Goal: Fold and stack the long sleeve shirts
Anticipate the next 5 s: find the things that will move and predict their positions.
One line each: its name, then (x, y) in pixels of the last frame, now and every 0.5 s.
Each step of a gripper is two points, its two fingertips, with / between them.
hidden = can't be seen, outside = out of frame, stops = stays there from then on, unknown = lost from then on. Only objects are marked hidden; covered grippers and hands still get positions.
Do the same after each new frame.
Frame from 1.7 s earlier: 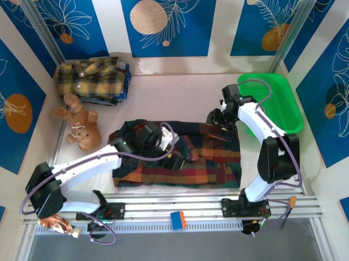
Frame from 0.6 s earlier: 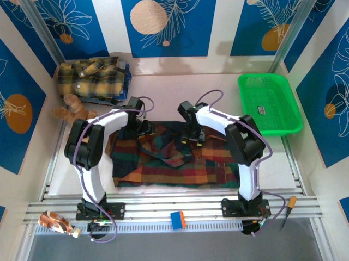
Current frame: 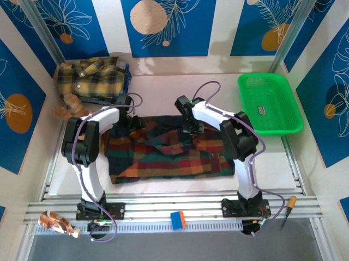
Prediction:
red and green plaid shirt: (170, 148) (169, 147) (167, 146) (165, 141) (163, 134) (162, 131) (162, 132) (162, 132) (163, 131) (165, 129) (165, 128)
robot's left gripper: (135, 132)/(144, 128) (132, 129)/(140, 125) (132, 129)/(139, 124) (131, 125)/(137, 119) (127, 114)/(131, 106) (129, 113)/(135, 101) (127, 110)/(134, 97) (116, 101)/(128, 90) (111, 116)/(126, 107) (123, 118)/(139, 112) (128, 112)/(144, 105)
robot's right gripper: (194, 133)/(195, 133) (197, 143)/(197, 143) (182, 162)/(183, 162) (167, 152)/(167, 152) (164, 169)/(165, 169) (174, 161)/(183, 156) (159, 183)/(166, 176) (170, 177)/(170, 176) (164, 123)/(164, 123) (184, 99)/(184, 99) (194, 91)/(194, 91)

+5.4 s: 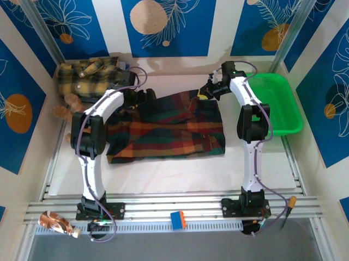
red and green plaid shirt: (165, 128) (165, 129) (165, 129) (165, 129) (165, 130) (165, 130) (165, 131) (174, 131) (185, 132) (182, 131) (182, 131)
robot's left gripper: (138, 105)/(153, 99) (142, 106)/(157, 101) (143, 108)/(158, 104) (143, 109)/(158, 104) (141, 106)/(156, 101) (141, 105)/(156, 100) (142, 114)/(157, 111) (150, 127)/(161, 126) (183, 108)/(193, 107) (182, 102)/(194, 98) (148, 105)/(163, 102)
robot's right gripper: (198, 95)/(199, 96) (201, 97)/(206, 100) (196, 97)/(203, 99) (202, 101)/(203, 101) (208, 101)/(209, 101) (210, 113)/(215, 116) (195, 109)/(200, 109) (214, 145)/(217, 146) (194, 175)/(197, 176) (166, 171)/(176, 172) (202, 174)/(216, 180)

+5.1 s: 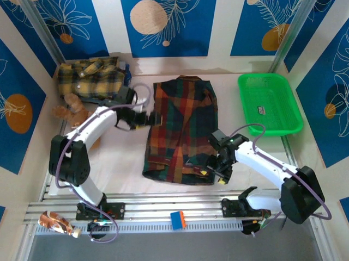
red and green plaid shirt: (182, 131) (182, 131) (182, 131) (182, 130) (185, 114) (186, 107) (187, 100) stops
robot's left gripper: (146, 126)/(160, 122) (139, 153)/(155, 149) (147, 158)/(159, 153) (155, 155)/(156, 154) (162, 130)/(162, 130) (165, 106)/(165, 106) (162, 110)/(164, 108) (152, 107)/(161, 95) (156, 117)/(157, 116) (169, 114)/(171, 112) (172, 84)/(178, 77)
robot's right gripper: (205, 174)/(218, 181) (202, 170)/(214, 177) (201, 170)/(209, 175) (202, 169)/(203, 169) (206, 136)/(206, 136) (211, 107)/(212, 107) (209, 106)/(210, 107) (211, 92)/(218, 98) (205, 119)/(206, 119) (200, 108)/(201, 108) (197, 89)/(200, 92)

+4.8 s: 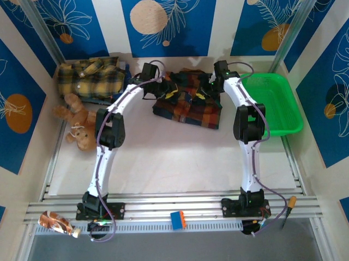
red and green plaid shirt: (189, 99) (189, 99) (189, 99) (187, 102) (182, 111) (179, 118) (178, 121) (180, 121) (184, 120) (181, 125) (165, 137)
robot's left gripper: (173, 94)/(177, 90) (159, 82)/(167, 73) (162, 106)/(166, 103) (172, 93)/(177, 89) (154, 98)/(163, 88) (134, 142)/(146, 131) (152, 148)/(162, 136) (154, 145)/(161, 134) (164, 136)/(166, 133) (159, 132)/(161, 131) (134, 140)/(136, 140)
robot's right gripper: (197, 95)/(198, 96) (205, 88)/(212, 92) (194, 110)/(196, 111) (189, 118)/(190, 119) (183, 130)/(184, 131) (169, 139)/(174, 141) (194, 131)/(200, 131) (205, 134)/(210, 135) (206, 137)/(211, 139) (182, 122)/(187, 122) (169, 139)/(172, 139)

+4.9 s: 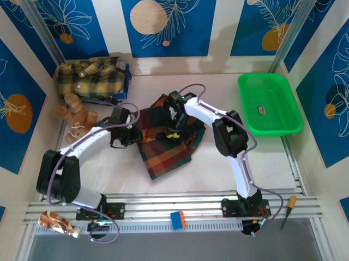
red and green plaid shirt: (168, 136) (151, 141) (151, 144) (151, 145) (151, 146) (151, 146) (151, 145) (151, 145) (157, 150) (160, 152) (160, 152)
robot's left gripper: (140, 139)/(142, 138) (123, 144)/(124, 143) (119, 159)/(129, 152) (119, 119)/(133, 115) (130, 113)/(144, 118) (136, 119)/(143, 122) (132, 119)/(133, 119) (131, 117)/(132, 117) (119, 102)/(134, 100) (113, 155)/(128, 147) (118, 152)/(129, 146)
robot's right gripper: (170, 136)/(173, 137) (159, 149)/(163, 149) (178, 122)/(181, 122) (182, 131)/(184, 131) (181, 131)/(184, 132) (182, 132)/(184, 132) (184, 136)/(186, 136) (186, 140)/(188, 140) (191, 154)/(194, 154) (189, 151)/(197, 152) (164, 141)/(172, 141)

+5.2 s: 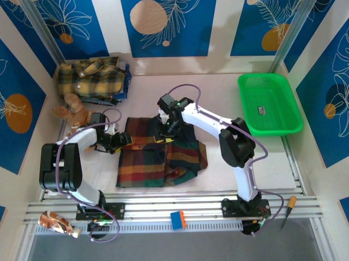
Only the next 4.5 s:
red and green plaid shirt: (160, 152) (162, 153) (161, 152) (156, 148) (151, 143) (154, 142) (160, 142) (164, 142) stops
robot's left gripper: (123, 149)/(131, 143) (128, 148)/(130, 147) (128, 144)/(128, 144) (125, 133)/(125, 132) (136, 125)/(137, 125) (148, 122)/(148, 122) (162, 124)/(162, 124) (176, 130)/(181, 128) (176, 111)/(189, 106) (151, 131)/(167, 126)
robot's right gripper: (158, 141)/(165, 141) (158, 145)/(159, 145) (158, 152)/(158, 152) (156, 152)/(156, 152) (145, 145)/(145, 145) (173, 128)/(176, 129) (185, 145)/(187, 145) (186, 144)/(189, 146) (200, 135)/(209, 140) (175, 140)/(187, 142)

